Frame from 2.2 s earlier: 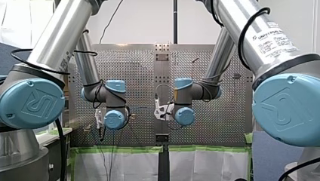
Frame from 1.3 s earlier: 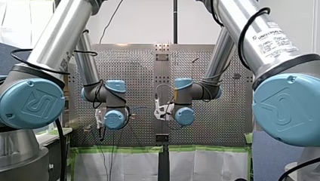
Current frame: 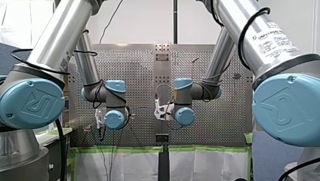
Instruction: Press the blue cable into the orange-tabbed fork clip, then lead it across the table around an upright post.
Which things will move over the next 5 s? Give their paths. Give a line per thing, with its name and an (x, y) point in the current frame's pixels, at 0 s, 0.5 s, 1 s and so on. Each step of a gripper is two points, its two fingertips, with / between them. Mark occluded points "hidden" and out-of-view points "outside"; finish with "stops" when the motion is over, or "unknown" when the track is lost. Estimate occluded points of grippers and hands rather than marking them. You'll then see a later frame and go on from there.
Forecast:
blue cable: (119, 131) (119, 131) (119, 131) (119, 131) (119, 133) (119, 135) (118, 136) (118, 137) (117, 135) (114, 132) (112, 133)
left gripper: (134, 115)/(134, 117) (134, 115)/(134, 117) (134, 115)/(134, 117) (134, 115)/(134, 117) (134, 116)/(134, 119) (133, 120)/(133, 122) (133, 121)/(133, 124) (133, 121)/(133, 124) (130, 120)/(130, 122) (125, 116)/(125, 119) (120, 118)/(120, 121)
right gripper: (176, 112)/(176, 115) (176, 112)/(176, 115) (176, 112)/(176, 115) (176, 112)/(176, 115) (176, 116)/(176, 118) (176, 122)/(176, 125) (176, 125)/(176, 127) (175, 126)/(175, 128) (174, 120)/(174, 122) (174, 116)/(174, 119) (174, 120)/(174, 123)

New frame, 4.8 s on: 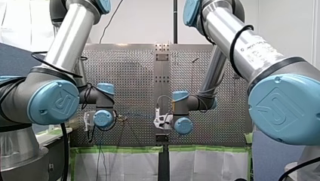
blue cable: (113, 133) (112, 135) (112, 136) (114, 137) (116, 138) (116, 138) (116, 138) (117, 139) (118, 138) stops
left gripper: (122, 116)/(122, 119) (117, 121)/(117, 124) (116, 124)/(116, 126) (119, 123)/(119, 126) (120, 123)/(120, 126) (120, 123)/(120, 126) (119, 123)/(119, 126) (119, 123)/(119, 126) (120, 122)/(120, 125) (120, 121)/(120, 123) (119, 120)/(119, 122)
right gripper: (174, 121)/(174, 123) (174, 120)/(174, 123) (174, 120)/(174, 123) (176, 122)/(176, 124) (178, 126)/(178, 128) (180, 126)/(180, 128) (181, 129)/(181, 131) (184, 130)/(184, 132) (186, 130)/(186, 132) (188, 129)/(188, 131) (189, 127)/(189, 129)

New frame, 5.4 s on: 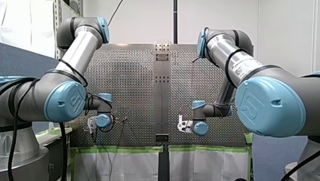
blue cable: (120, 135) (121, 135) (122, 135) (123, 135) (124, 134) stops
left gripper: (118, 119)/(118, 122) (116, 121)/(116, 123) (115, 122)/(115, 125) (115, 124)/(115, 126) (116, 123)/(116, 126) (121, 121)/(121, 123) (126, 119)/(126, 121) (126, 119)/(126, 121) (125, 119)/(125, 121) (125, 118)/(125, 121) (128, 117)/(128, 119)

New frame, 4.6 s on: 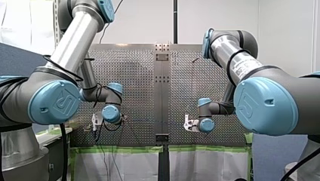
left gripper: (126, 118)/(126, 120) (129, 116)/(129, 119) (134, 116)/(134, 118) (138, 115)/(138, 118) (142, 115)/(142, 117) (142, 117)/(142, 120) (142, 120)/(142, 122) (142, 119)/(142, 122) (142, 119)/(142, 122) (142, 119)/(142, 122) (148, 116)/(148, 118)

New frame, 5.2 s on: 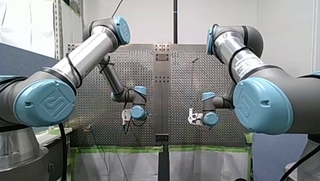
blue cable: (129, 130) (130, 127) (130, 123) (131, 122) (130, 120) (130, 119) (129, 117) (129, 115) (130, 114) stops
left gripper: (150, 114)/(150, 116) (155, 110)/(155, 112) (158, 102)/(158, 104) (160, 98)/(160, 100) (161, 95)/(161, 98) (161, 92)/(161, 95) (162, 87)/(162, 90) (162, 86)/(162, 88) (164, 82)/(164, 85) (166, 80)/(166, 82) (168, 75)/(168, 78)
right gripper: (199, 116)/(199, 119) (199, 112)/(199, 115) (199, 104)/(199, 107) (199, 99)/(199, 102) (196, 91)/(196, 94) (189, 79)/(189, 82) (185, 74)/(185, 77) (183, 68)/(183, 70) (182, 62)/(182, 65) (183, 58)/(183, 60) (186, 56)/(186, 58)

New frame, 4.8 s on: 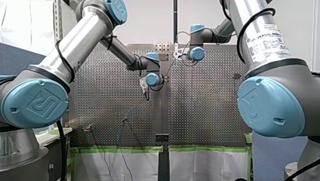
blue cable: (130, 112) (131, 111) (132, 111) (133, 110) (134, 109) (135, 108) (136, 108) stops
left gripper: (167, 78)/(167, 80) (169, 71)/(169, 74) (169, 70)/(169, 72) (169, 67)/(169, 70) (169, 65)/(169, 67) (170, 64)/(170, 67) (171, 64)/(171, 67) (170, 65)/(170, 67) stops
right gripper: (185, 56)/(185, 58) (189, 55)/(189, 58) (191, 54)/(191, 56) (194, 53)/(194, 56) (196, 52)/(196, 54) (201, 51)/(201, 54) (204, 53)/(204, 56) (206, 58)/(206, 61) (205, 65)/(205, 68) (204, 69)/(204, 72) (204, 73)/(204, 75)

